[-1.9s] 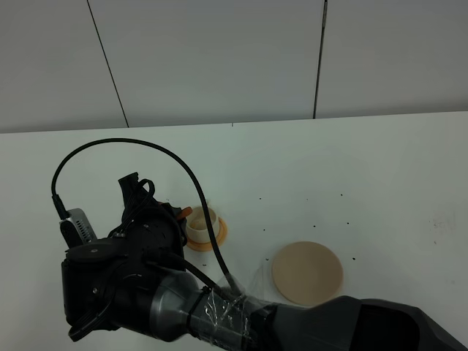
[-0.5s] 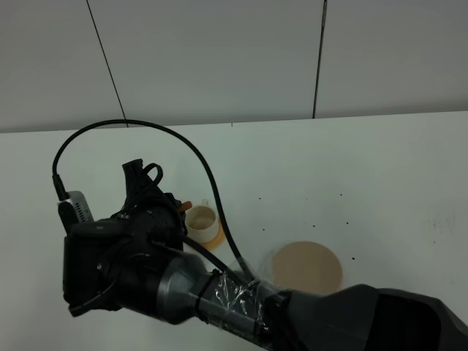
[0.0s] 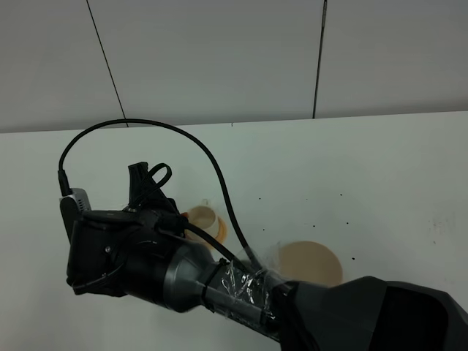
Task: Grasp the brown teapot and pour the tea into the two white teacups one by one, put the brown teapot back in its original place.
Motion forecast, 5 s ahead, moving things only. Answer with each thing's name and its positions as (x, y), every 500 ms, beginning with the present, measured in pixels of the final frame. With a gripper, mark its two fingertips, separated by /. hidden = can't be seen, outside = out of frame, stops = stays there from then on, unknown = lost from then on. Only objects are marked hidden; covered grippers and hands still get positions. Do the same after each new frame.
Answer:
brown teapot: (143, 233) (143, 239) (134, 258) (139, 252) (159, 225) (214, 192) (246, 192) (243, 214) (235, 218) (235, 217) (246, 196)
black robot gripper: (174, 227)/(173, 216) (174, 248)/(177, 238) (166, 270)/(171, 260) (171, 265)/(176, 255) (191, 240)/(196, 230) (244, 207)/(250, 197) (275, 206)/(282, 196) (273, 229)/(279, 218) (264, 233)/(270, 222) (263, 232)/(269, 222) (276, 207)/(281, 197)

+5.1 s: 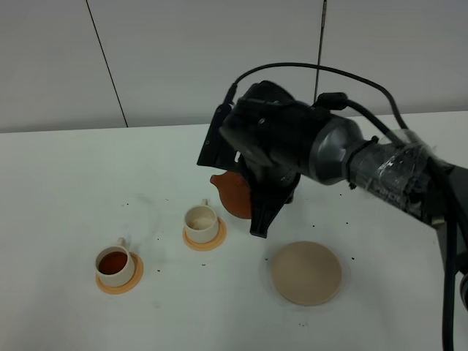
brown teapot: (248, 192) (235, 191) (235, 206) hidden hidden hidden (233, 205) (236, 206) (233, 206) (235, 205) (238, 204)
black robot gripper: (278, 203)/(283, 192) (266, 200)/(270, 190) (266, 210)/(268, 200) (267, 208)/(268, 198) (265, 209)/(265, 198) (262, 208)/(261, 198) (263, 202)/(262, 192) (266, 199)/(265, 189) (263, 197)/(261, 187) (264, 194)/(262, 184) (267, 191)/(265, 181)

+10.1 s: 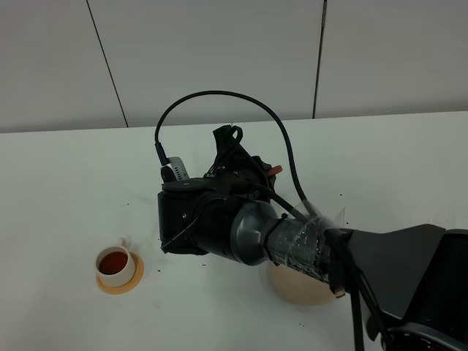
brown teapot: (241, 198) (238, 202) (215, 204) (193, 205) (209, 196) (243, 193) (277, 223) (307, 253) (307, 260) (309, 266) (311, 266)
black robot gripper: (268, 182)/(265, 172) (267, 188)/(265, 178) (245, 203)/(247, 193) (225, 218)/(230, 207) (240, 210)/(246, 200) (274, 209)/(280, 199) (304, 242)/(311, 232) (330, 275)/(338, 266) (330, 284)/(337, 275) (331, 291)/(339, 282) (328, 289)/(342, 275)

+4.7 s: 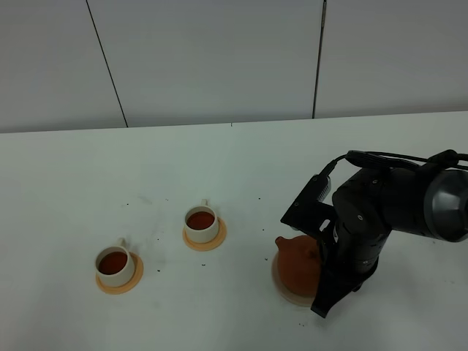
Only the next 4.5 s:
black robot gripper: (331, 291)/(339, 282) (327, 287)/(344, 270) (324, 284)/(347, 262) outside outside outside outside outside outside outside

